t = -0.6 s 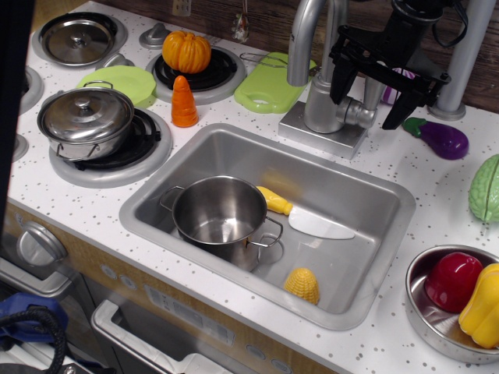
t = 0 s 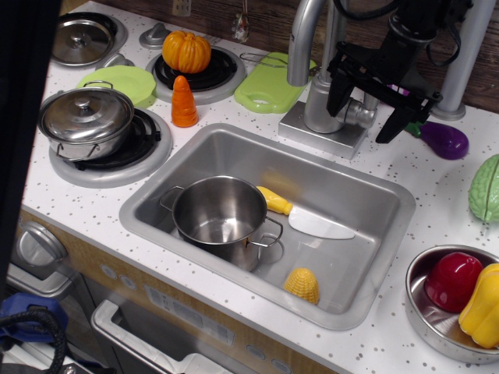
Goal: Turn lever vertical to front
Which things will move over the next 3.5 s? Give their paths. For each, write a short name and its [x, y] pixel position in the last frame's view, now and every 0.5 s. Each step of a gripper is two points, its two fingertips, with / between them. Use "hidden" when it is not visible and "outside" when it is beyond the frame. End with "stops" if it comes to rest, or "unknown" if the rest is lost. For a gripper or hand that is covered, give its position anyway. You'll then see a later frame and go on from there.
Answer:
silver faucet lever: [372, 95] [372, 95] [372, 95] [372, 95] [369, 99] [366, 105] [364, 109] [357, 134]
black robot gripper: [332, 115]/[380, 142] [342, 100]/[383, 125] [352, 85]/[386, 108] [359, 83]/[384, 97] [354, 94]/[380, 106] [349, 107]/[376, 116] [347, 114]/[375, 123] [338, 152]/[365, 161]

